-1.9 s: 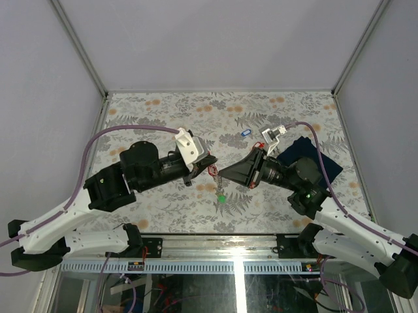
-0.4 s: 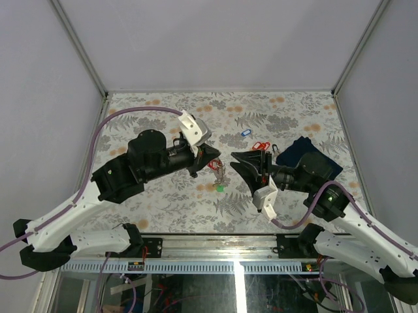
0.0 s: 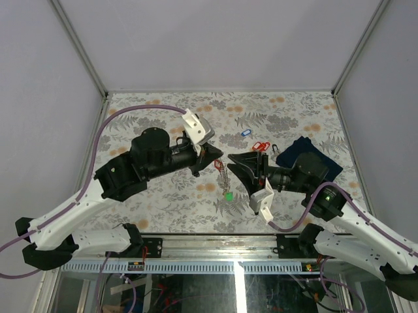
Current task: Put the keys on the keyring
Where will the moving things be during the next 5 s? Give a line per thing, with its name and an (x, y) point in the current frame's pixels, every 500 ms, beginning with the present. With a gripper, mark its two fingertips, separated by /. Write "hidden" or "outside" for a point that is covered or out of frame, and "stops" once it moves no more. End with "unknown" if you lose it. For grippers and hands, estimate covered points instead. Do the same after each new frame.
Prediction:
red-handled keyring with green tag: (223, 177) (220, 174) (220, 172) (222, 174) (219, 171) (219, 173) (223, 178) (217, 185) (224, 179) (228, 185) (230, 188)
robot's left gripper: (222, 151)/(222, 152) (223, 152)/(224, 152) (224, 152)/(224, 153) (224, 155)/(224, 155) (224, 154)/(224, 155) (224, 155)/(225, 155) (224, 155)/(225, 156) (225, 152)/(225, 152) (218, 157)/(220, 160) (223, 171)/(224, 181) (228, 173)/(228, 183)
robot's right gripper: (227, 165)/(228, 157) (225, 166)/(225, 159) (223, 168)/(223, 163) (222, 167)/(222, 165) (221, 165)/(221, 165) (221, 165)/(221, 165) (221, 165)/(221, 165) (220, 169)/(220, 169) (227, 174)/(227, 174) (232, 176)/(232, 176) (233, 178)/(233, 178)

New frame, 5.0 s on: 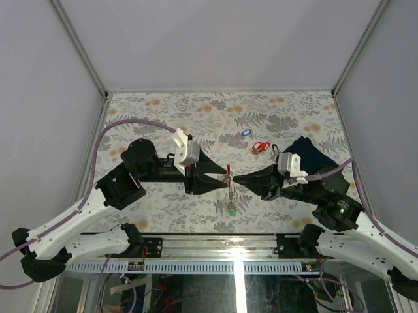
red-handled keyring with green tag: (231, 188) (231, 192) (226, 194) (227, 194) (226, 193) (227, 194) (225, 193) (224, 186) (222, 181) (223, 183) (218, 188)
robot's left gripper: (228, 173)/(229, 183) (231, 179)/(231, 179) (228, 181)/(228, 181) (226, 180)/(226, 180) (227, 179)/(227, 180) (228, 181)/(228, 181) (226, 181)/(226, 182) (209, 172)/(209, 183) (208, 168)/(209, 179) (208, 169)/(209, 180) (209, 176)/(209, 182)
robot's right gripper: (233, 178)/(233, 178) (233, 178)/(233, 178) (239, 185)/(241, 172) (230, 181)/(231, 174) (229, 183)/(230, 176) (226, 182)/(227, 178) (225, 178)/(225, 178) (224, 178)/(224, 178) (226, 170)/(226, 170) (227, 169)/(227, 169) (221, 179)/(221, 179)

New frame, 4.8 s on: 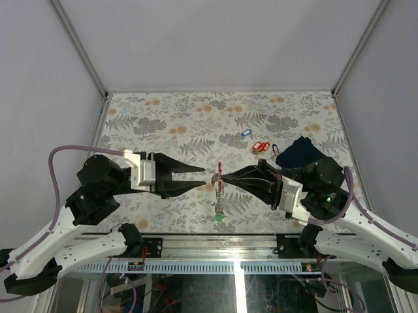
red-handled keyring with green tag: (219, 189) (216, 187) (213, 174) (220, 162) (229, 178) (229, 191) (230, 197) (231, 202) (230, 203) (227, 199) (223, 193)
robot's left gripper: (207, 171)/(208, 181) (210, 177)/(210, 185) (204, 164)/(205, 171) (198, 156)/(200, 162) (205, 162)/(208, 169) (218, 177)/(220, 184) (227, 182)/(228, 190) (230, 183)/(231, 191) (232, 187)/(232, 191) (232, 188)/(232, 188) (225, 182)/(225, 183)
robot's right gripper: (222, 178)/(222, 178) (220, 175)/(220, 175) (215, 157)/(215, 157) (221, 132)/(221, 132) (225, 158)/(225, 158) (233, 180)/(233, 180) (232, 186)/(232, 186) (231, 186)/(231, 186) (231, 186)/(231, 186) (230, 187)/(231, 186) (235, 174)/(237, 165)

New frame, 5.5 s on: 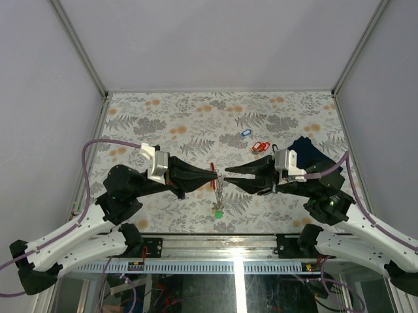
red-handled keyring with green tag: (217, 187) (217, 189) (216, 191) (218, 192) (227, 184) (227, 184) (224, 185) (231, 190) (246, 187) stops
robot's left gripper: (218, 174)/(218, 175) (220, 177)/(220, 178) (219, 178)/(219, 178) (218, 175)/(218, 180) (210, 171)/(211, 181) (213, 170)/(215, 179) (213, 169)/(215, 179) (212, 165)/(214, 174) (221, 144)/(227, 149) (242, 130)/(248, 133) (246, 128)/(253, 130)
robot's right gripper: (224, 177)/(225, 169) (220, 179)/(220, 174) (219, 180)/(219, 177) (218, 179)/(218, 179) (228, 178)/(228, 178) (229, 178)/(229, 178) (229, 179)/(229, 179) (232, 182)/(232, 182) (246, 181)/(246, 181) (251, 176)/(251, 176) (250, 177)/(250, 177)

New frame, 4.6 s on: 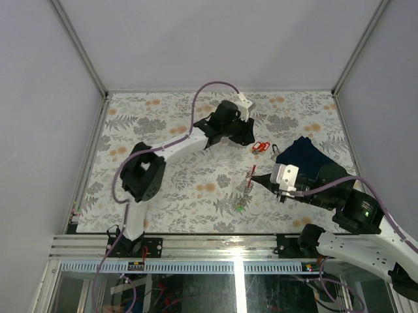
red-handled keyring with green tag: (248, 186) (245, 186) (240, 187) (241, 189) stops
key with blue tag: hidden hidden (246, 133) hidden (245, 134) (242, 137) (239, 146) stops
robot's left gripper: (244, 134)/(251, 137) (245, 128)/(251, 130) (241, 124)/(250, 126) (238, 123)/(248, 126) (239, 122)/(246, 124) (241, 127)/(243, 127) (235, 138)/(235, 139) (233, 143)/(238, 144) (236, 137)/(242, 136) stops
robot's right gripper: (250, 177)/(250, 177) (249, 177)/(249, 177) (244, 177)/(244, 177) (242, 178)/(242, 178) stops

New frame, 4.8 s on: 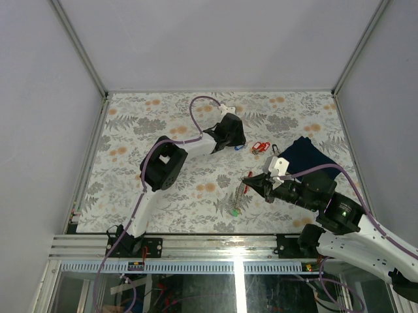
key with blue tag: (240, 147) (241, 147) (244, 146) (248, 144) (249, 144) (249, 144) (249, 144) (248, 144) (245, 137) (229, 136) (217, 165)
robot's left gripper: (233, 138)/(240, 137) (236, 138)/(240, 138) (238, 138)/(238, 138) (234, 136)/(241, 137) (231, 126)/(240, 129) (238, 130)/(245, 133) (242, 135)/(245, 136) (243, 137)/(243, 138) (240, 132)/(240, 132) (226, 125)/(226, 126) (217, 161)/(217, 161)

